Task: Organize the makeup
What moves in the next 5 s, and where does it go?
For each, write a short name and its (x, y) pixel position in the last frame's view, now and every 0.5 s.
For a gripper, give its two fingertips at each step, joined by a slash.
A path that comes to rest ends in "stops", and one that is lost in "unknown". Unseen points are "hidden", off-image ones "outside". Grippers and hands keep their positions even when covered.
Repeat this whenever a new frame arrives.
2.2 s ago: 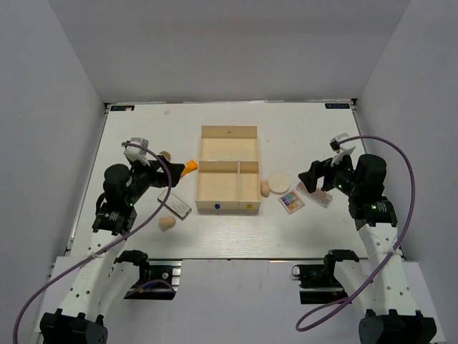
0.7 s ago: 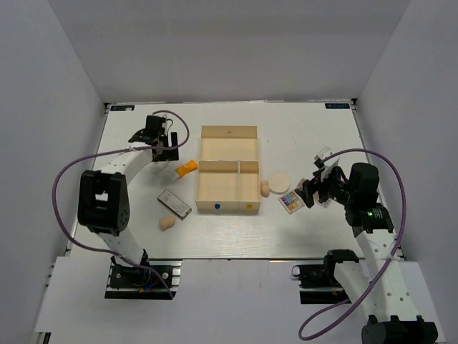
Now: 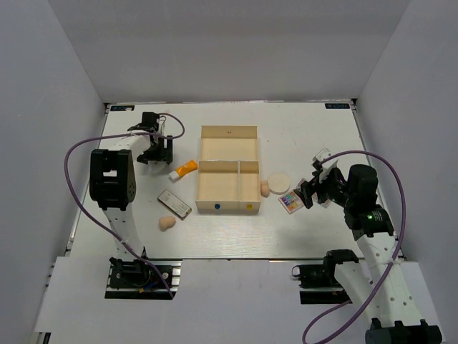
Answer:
white bottle with brown cap: (160, 162) (162, 155) (177, 143) (202, 140) (216, 144) stops
orange tube with white cap: (184, 170) (184, 170) (184, 170) (184, 170) (184, 170) (184, 170) (184, 170) (183, 170) (183, 169) (176, 150) (198, 141)
robot's left gripper: (148, 163)/(168, 163) (153, 164)/(169, 164) (170, 136)/(185, 136) (207, 138)/(221, 139) (209, 141)/(226, 143) (198, 134)/(208, 135) (170, 150)/(184, 151) (171, 173)/(187, 175) (174, 175)/(184, 176) (169, 160)/(179, 161) (196, 143)/(204, 144)

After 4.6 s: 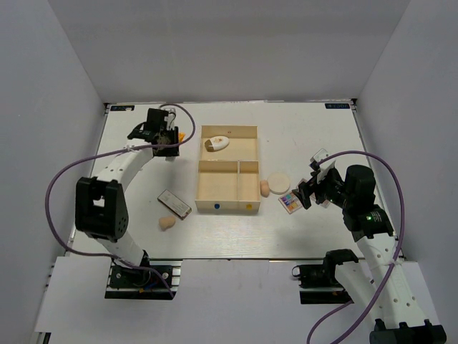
orange tube with white cap: (175, 146) (202, 140) (221, 145) (227, 151) stops
round cream powder puff: (279, 183) (279, 183) (279, 183) (279, 183) (279, 183) (279, 183) (279, 183) (283, 171) (272, 168) (259, 176) (255, 184)
robot's left gripper: (169, 154)/(178, 154) (200, 144)/(208, 145) (208, 144)/(223, 144) (194, 142)/(204, 142) (169, 158)/(186, 159) (167, 158)/(184, 159) (170, 160)/(186, 161) (172, 160)/(188, 162) stops
robot's right gripper: (293, 189)/(311, 173) (293, 188)/(311, 172) (293, 188)/(311, 172) (289, 189)/(299, 180) (277, 183)/(290, 173) (278, 178)/(290, 170) (280, 181)/(287, 177) (290, 171)/(290, 171) (274, 164)/(274, 164) (257, 169)/(257, 169) (255, 175)/(259, 168)

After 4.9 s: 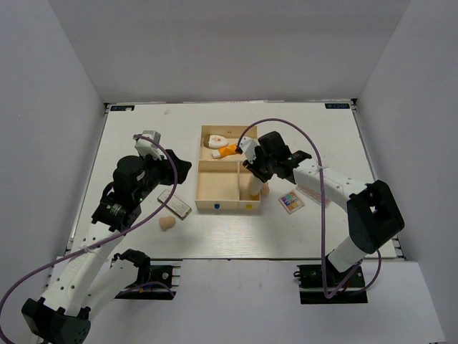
beige gourd-shaped makeup sponge: (265, 188) (265, 188) (265, 188) (265, 188) (265, 188) (266, 181) (265, 170) (251, 180) (248, 185) (246, 188) (246, 188)
robot's left gripper: (175, 161)/(191, 163) (175, 161)/(191, 163) (166, 165)/(182, 162) (158, 171)/(175, 164) (158, 171)/(175, 164) (160, 170)/(174, 164) (163, 171)/(173, 166) (164, 171)/(174, 166) (164, 171)/(176, 166) (158, 189)/(172, 180) (148, 221)/(165, 211)
robot's right gripper: (255, 175)/(258, 169) (253, 173)/(261, 161) (271, 166)/(278, 160) (265, 182)/(275, 176) (263, 186)/(270, 183) (266, 186)/(266, 186) (268, 168)/(268, 168) (252, 177)/(253, 176) (249, 184)/(254, 177) (255, 172)/(260, 166) (259, 164)/(266, 157)

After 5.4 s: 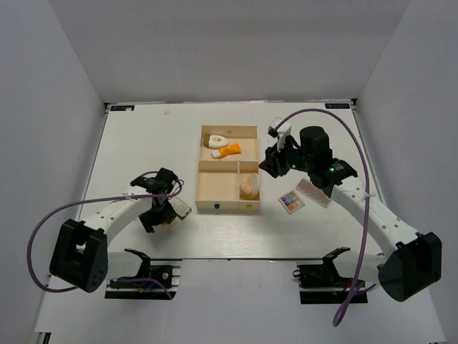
beige teardrop makeup sponge: (167, 223) (172, 212) (198, 194) (236, 181) (250, 172) (246, 175) stops
robot's left gripper: (153, 231)/(167, 223) (167, 224)/(167, 224) (197, 189)/(197, 189) (236, 180)/(236, 180) (246, 172)/(249, 173) (239, 172)/(249, 172) (203, 161)/(222, 160) (159, 186)/(182, 177) (159, 203)/(179, 191) (162, 205)/(181, 193) (163, 209)/(180, 198)
robot's right gripper: (259, 165)/(266, 157) (259, 164)/(266, 157) (271, 157)/(279, 150) (287, 153)/(297, 147) (288, 154)/(298, 148) (288, 154)/(297, 148) (285, 156)/(298, 148) stops

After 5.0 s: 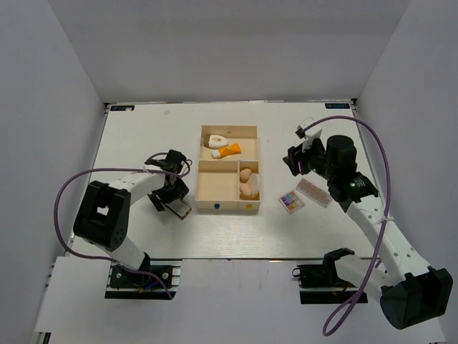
white rectangular case with dark edges: (175, 204) (175, 201) (185, 189) (210, 179) (219, 185) stops
long brown eyeshadow palette: (314, 193) (314, 193) (314, 193) (314, 193) (314, 193) (314, 193) (314, 193) (314, 192) (315, 190) (318, 186) (319, 182)
robot's left gripper: (163, 209)/(180, 198) (167, 205)/(179, 197) (172, 177)/(186, 172) (204, 172)/(217, 170) (206, 173)/(223, 171) (200, 163)/(221, 167) (195, 171)/(214, 180) stops
robot's right gripper: (284, 157)/(296, 149) (284, 157)/(296, 148) (284, 157)/(296, 148) (286, 158)/(298, 149) (286, 158)/(299, 149) (292, 172)/(309, 161) (307, 192)/(319, 180) (309, 195)/(319, 184) (310, 194)/(324, 181) (313, 193)/(327, 179) (314, 187)/(324, 178)

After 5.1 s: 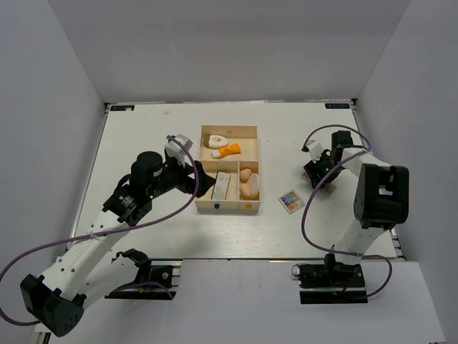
long brown eyeshadow palette: (318, 182) (316, 183) (268, 166) (228, 167) (216, 176) (217, 184) stops
small multicolored eyeshadow palette: (291, 202) (291, 202) (291, 202) (291, 202) (291, 202) (291, 202) (291, 202) (291, 200) (291, 200) (282, 186) (271, 170)
robot's left gripper: (196, 169)/(215, 179) (196, 169)/(215, 179) (191, 167)/(211, 177) (179, 160)/(200, 171) (179, 160)/(201, 170) (181, 161)/(203, 171) (186, 164)/(206, 175) stops
robot's right gripper: (314, 187)/(323, 179) (312, 185)/(321, 176) (263, 172)/(269, 160) (218, 173)/(222, 162) (214, 178)/(219, 167) (223, 181)/(228, 168) (272, 195)/(285, 179) (283, 203)/(297, 189) (284, 203)/(298, 191) (280, 199)/(292, 187) (234, 169)/(243, 153)

